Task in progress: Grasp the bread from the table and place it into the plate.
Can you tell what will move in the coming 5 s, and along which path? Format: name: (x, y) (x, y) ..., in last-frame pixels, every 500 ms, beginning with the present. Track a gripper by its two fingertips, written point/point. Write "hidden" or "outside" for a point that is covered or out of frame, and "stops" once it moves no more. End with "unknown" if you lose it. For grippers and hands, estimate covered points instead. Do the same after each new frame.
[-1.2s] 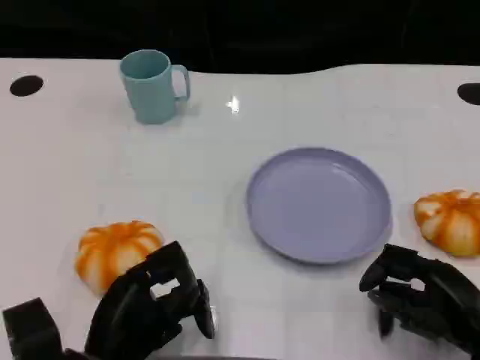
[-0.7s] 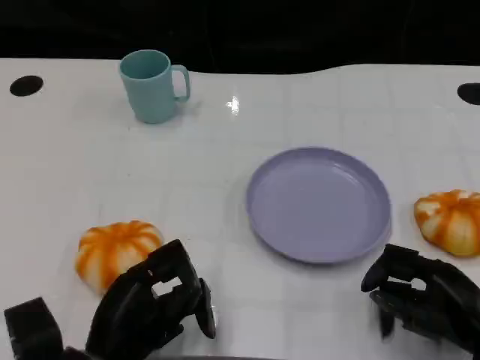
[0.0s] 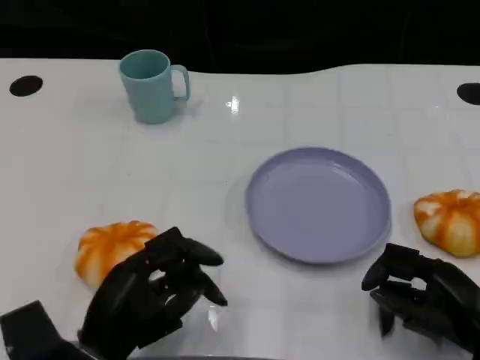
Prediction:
orange striped bread roll: (120, 257) (120, 257) (120, 257) (120, 257) (118, 255) (117, 245) (120, 232) (142, 205) (188, 171) (245, 152) (304, 164)
left gripper: (185, 309)/(223, 262) (187, 301)/(211, 228) (169, 298)/(190, 209) (135, 297)/(165, 214) (121, 284)/(155, 222) (126, 271)/(154, 222) (136, 258)/(158, 217) (158, 232)/(179, 194) (202, 197)/(223, 160) (257, 179)/(279, 142) (310, 193)/(336, 157)

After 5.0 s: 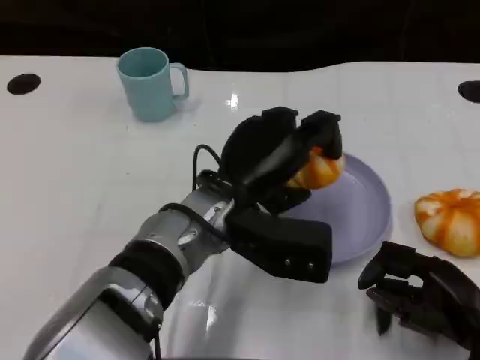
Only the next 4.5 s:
orange striped bread roll: (304, 164) (303, 182) (301, 201) (301, 212) stops
left gripper: (310, 193)/(336, 157) (308, 201)/(342, 157) (307, 210)/(349, 156) (304, 215)/(347, 153) (299, 215)/(334, 145) (294, 215)/(321, 137) (261, 224)/(290, 169) (216, 255)/(240, 228) (190, 292)/(215, 285) (179, 324)/(214, 335)

